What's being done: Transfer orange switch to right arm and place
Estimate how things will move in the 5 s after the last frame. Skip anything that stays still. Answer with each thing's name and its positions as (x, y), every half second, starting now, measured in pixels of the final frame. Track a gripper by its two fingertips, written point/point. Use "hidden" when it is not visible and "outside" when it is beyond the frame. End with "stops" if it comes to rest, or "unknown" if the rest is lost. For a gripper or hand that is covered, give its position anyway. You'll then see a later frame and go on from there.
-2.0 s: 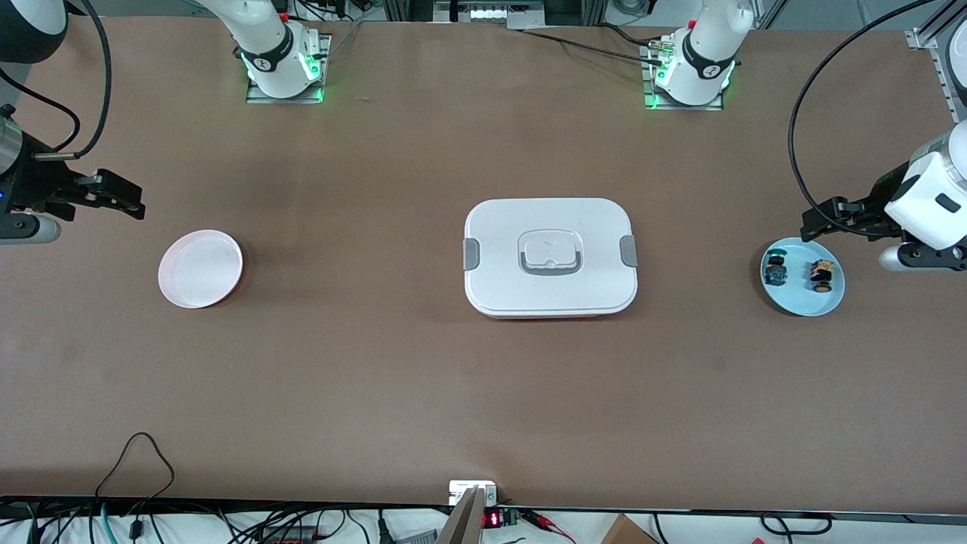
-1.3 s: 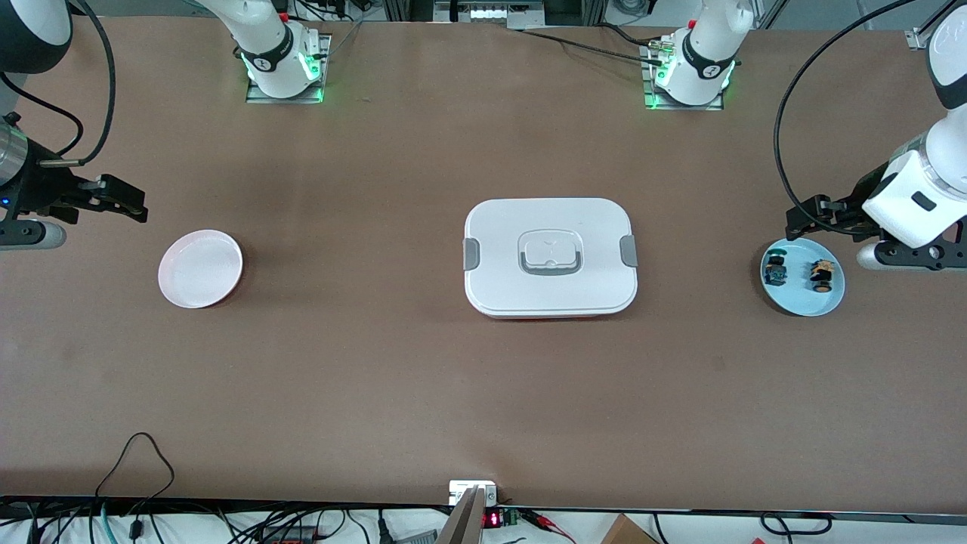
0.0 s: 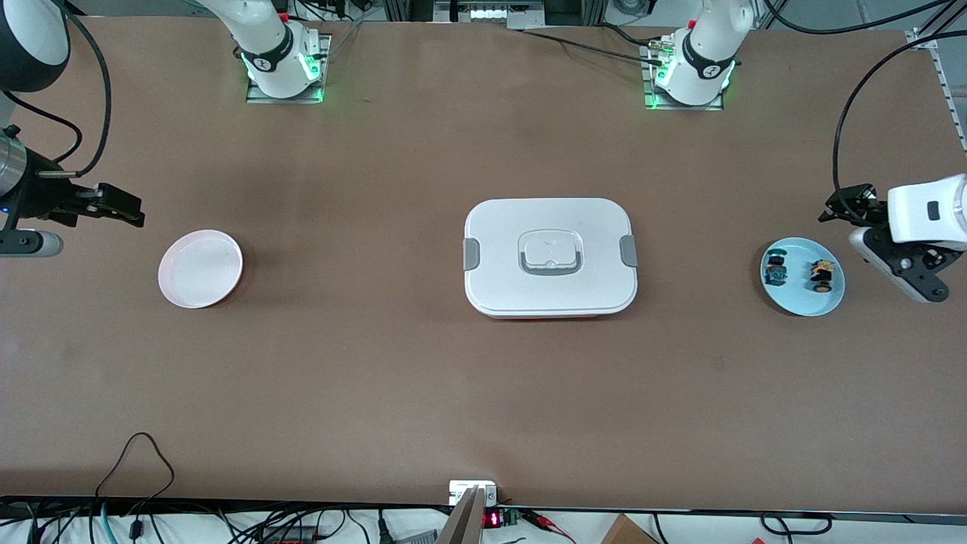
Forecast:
robot's left gripper: (823, 218)/(865, 255) (823, 218)/(849, 263) (838, 243)/(842, 290) (858, 247)/(857, 289) (837, 248)/(837, 286) (834, 252)/(835, 289) (830, 258)/(831, 294) (827, 260)/(828, 296) stops

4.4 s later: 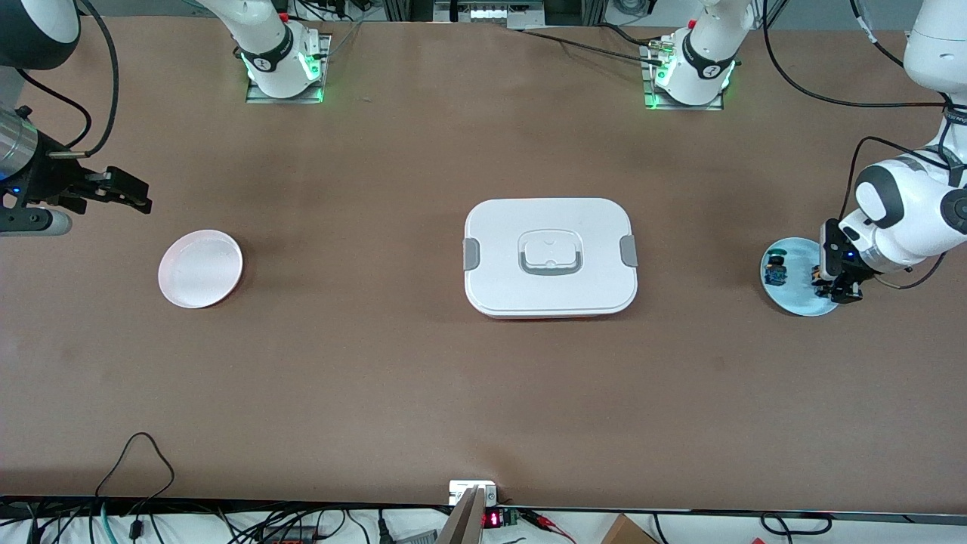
orange and black switch: (822, 275) (829, 279) (804, 271) (735, 247) (670, 208) (616, 167) (581, 153) stops
robot's left gripper: (824, 269)/(825, 295) (832, 271)/(834, 298) (809, 257)/(807, 287) (741, 232)/(733, 265) (668, 193)/(656, 230) (619, 135)/(606, 180) (584, 132)/(574, 179) stops
robot's right gripper: (87, 208)/(146, 208) (86, 208)/(145, 208) (84, 207)/(144, 208) (69, 202)/(129, 204) (102, 202)/(153, 202) (179, 204)/(209, 195) (233, 198)/(246, 182) (299, 205)/(297, 192) (406, 202)/(397, 200) (516, 173)/(520, 173) (546, 177)/(550, 177)

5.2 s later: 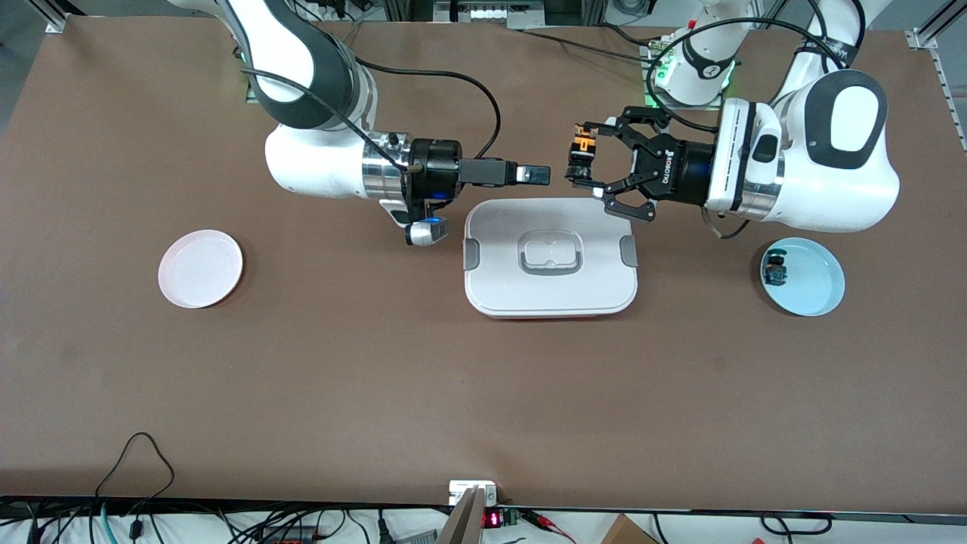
orange and black switch: (582, 154) (582, 154) (582, 154) (582, 154) (582, 154) (582, 154) (582, 153) (583, 151) (564, 154) (510, 170) (439, 191)
robot's left gripper: (583, 131)/(574, 179) (583, 130)/(574, 179) (583, 131)/(574, 179) (582, 131)/(574, 179) (582, 132)/(573, 180) (583, 131)/(574, 180) (583, 131)/(574, 181) (622, 130)/(611, 196) (730, 169)/(724, 229) (821, 227)/(820, 280) (913, 222)/(931, 276)
robot's right gripper: (548, 175)/(551, 175) (556, 171)/(560, 165) (568, 172)/(576, 158) (572, 169)/(580, 154) (580, 165)/(590, 150) (588, 166)/(594, 159) (589, 166)/(594, 158) (590, 164)/(595, 157) (578, 165)/(582, 156) (522, 180)/(523, 172) (442, 201)/(445, 192)

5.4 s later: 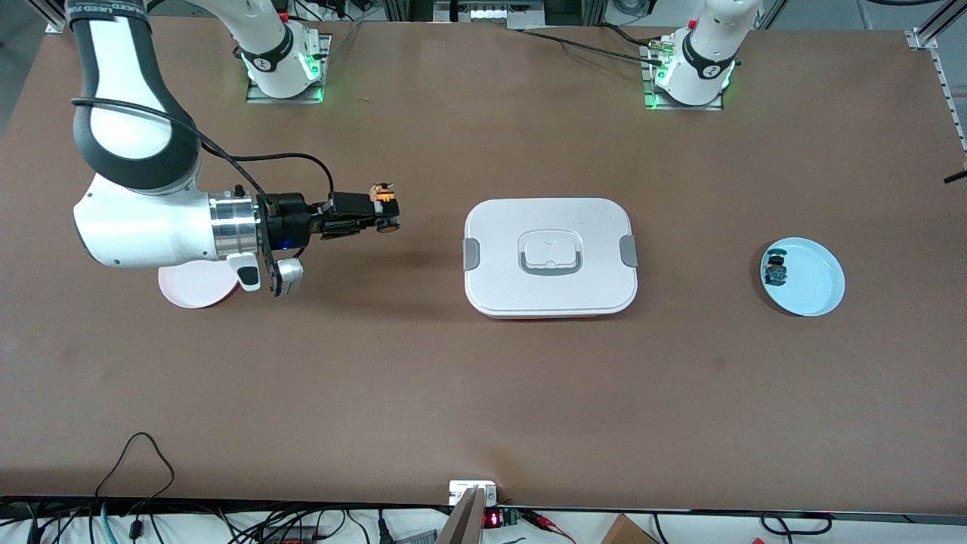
orange and black switch: (385, 207) (313, 222) (240, 238) (202, 254) (190, 266) (195, 264) (201, 263) stops
robot's left gripper: (947, 185)/outside (902, 132)/(953, 180) (888, 133)/(939, 178) (858, 146)/(912, 189) (875, 208)/(943, 243) (872, 226)/(936, 265) (843, 230)/(911, 250) (807, 216)/(872, 228) (842, 213)/(906, 220) (847, 218)/(911, 223) (832, 222)/(891, 219)
robot's right gripper: (391, 216)/(398, 208) (322, 232)/(334, 222) (236, 245)/(249, 231) (202, 269)/(213, 252) (187, 275)/(193, 257) (193, 273)/(198, 255) (198, 272)/(202, 256) (202, 269)/(206, 253) (202, 275)/(208, 246) (198, 276)/(208, 237) (183, 271)/(204, 230)

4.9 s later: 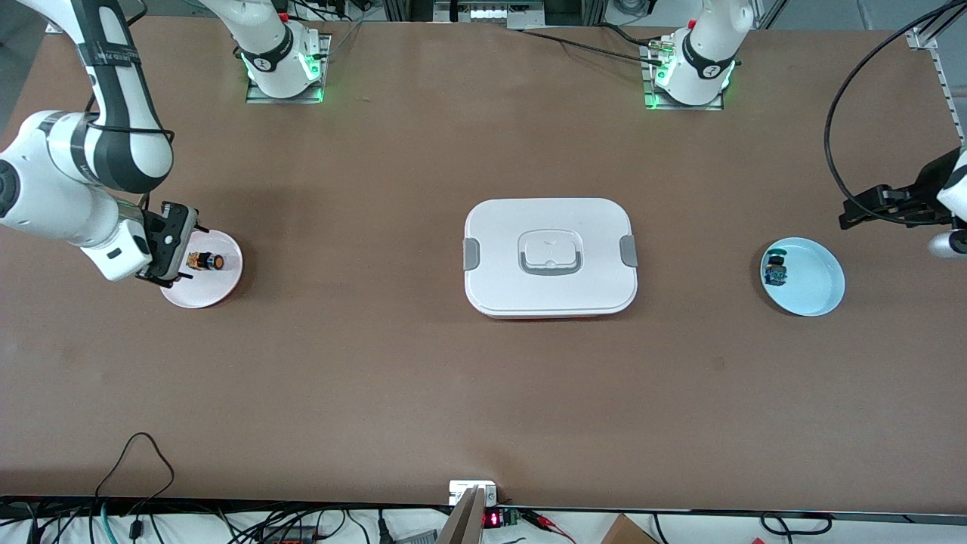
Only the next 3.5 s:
robot's left gripper: (842, 223)/(902, 222) (838, 217)/(899, 214) (838, 204)/(902, 205) stops
robot's right gripper: (187, 274)/(203, 233) (189, 243)/(223, 215) (167, 194)/(213, 185) (101, 206)/(158, 202) (104, 212)/(159, 216) (101, 203)/(156, 207) (75, 183)/(133, 187) (81, 186)/(139, 187)

